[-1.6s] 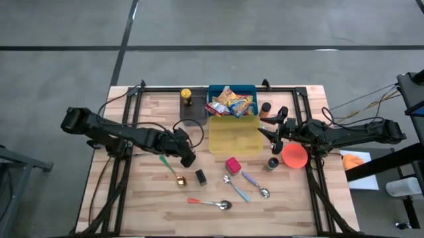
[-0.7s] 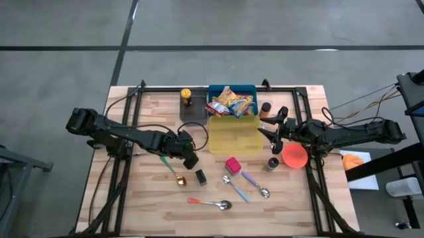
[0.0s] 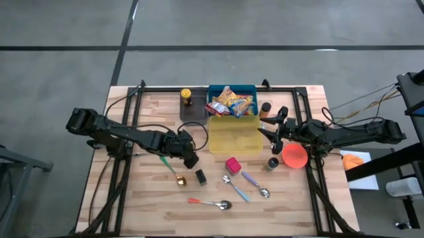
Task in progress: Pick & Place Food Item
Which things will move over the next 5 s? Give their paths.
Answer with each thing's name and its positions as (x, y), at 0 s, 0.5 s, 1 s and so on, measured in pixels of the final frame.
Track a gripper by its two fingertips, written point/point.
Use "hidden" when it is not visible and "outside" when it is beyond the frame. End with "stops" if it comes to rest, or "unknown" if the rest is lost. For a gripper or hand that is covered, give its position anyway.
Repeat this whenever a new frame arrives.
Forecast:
robot's left gripper: (187, 144)/(194, 152) (187, 144)/(195, 152) (187, 144)/(195, 151) (189, 134)/(197, 142) (189, 102)/(198, 110) (188, 85)/(197, 90) (196, 85)/(205, 91) (195, 87)/(204, 91) (195, 89)/(203, 94) stops

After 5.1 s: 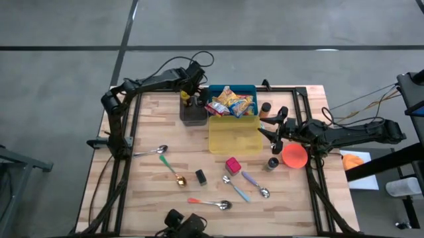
robot's left gripper: (194, 90)/(205, 95) (194, 89)/(205, 94) (193, 90)/(204, 97) (192, 97)/(203, 109) (193, 117)/(200, 132) (198, 140)/(197, 157) (198, 151)/(194, 169) (199, 166)/(189, 181) (206, 173)/(195, 187) (209, 174)/(198, 187) (206, 168)/(197, 182)

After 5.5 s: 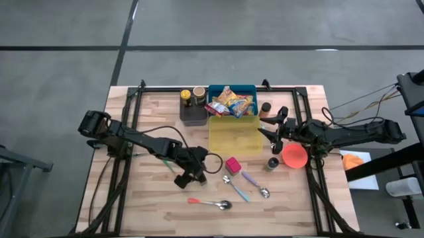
small black bottle: (201, 177) (202, 176) (202, 175) (204, 167) (200, 141) (188, 114) hidden hidden hidden hidden hidden
robot's left gripper: (206, 170)/(199, 180) (204, 172)/(201, 177) (204, 172)/(201, 177) (206, 164)/(204, 170) (200, 136)/(201, 142) (186, 107)/(190, 111) (178, 103)/(183, 104) (178, 104)/(183, 105) (181, 106)/(186, 106) stops

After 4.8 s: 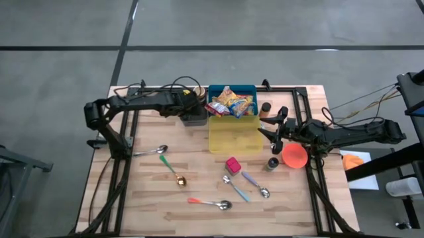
robot's left gripper: (181, 109)/(186, 109) (183, 110)/(188, 109) (182, 111)/(188, 111) (181, 111)/(191, 111) (182, 109)/(192, 109) (186, 111)/(195, 113) (203, 125)/(206, 136) (215, 156)/(207, 167) (230, 151)/(222, 164) (238, 154)/(225, 169) (237, 158)/(225, 172)

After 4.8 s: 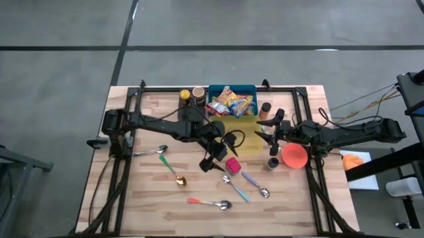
container with pink lid: (233, 166) (233, 166) (233, 166) (232, 166) (232, 168) (232, 168) (232, 168) (232, 168) (232, 168) (233, 166) (231, 156)
robot's left gripper: (237, 156)/(225, 171) (238, 159)/(226, 172) (236, 160)/(226, 173) (237, 160)/(227, 173) (235, 163)/(229, 170) (235, 164)/(229, 171) (234, 164)/(229, 171) (235, 164)/(229, 171) (235, 163)/(229, 171) (236, 162)/(230, 170) (234, 151)/(231, 160)

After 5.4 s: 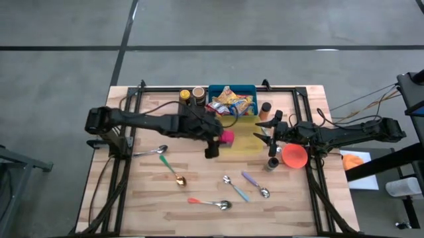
container with pink lid: (225, 138) (213, 121) (200, 104) (196, 103) (195, 105) (194, 109) (195, 110) (194, 112) stops
robot's left gripper: (224, 132)/(226, 141) (203, 111)/(209, 118) (194, 101)/(202, 106) (191, 101)/(199, 104) (190, 104)/(197, 107) (189, 107)/(198, 110) (189, 107)/(199, 112) (189, 107)/(200, 112) (189, 107)/(199, 115) (176, 119)/(183, 130) (171, 123)/(175, 135)

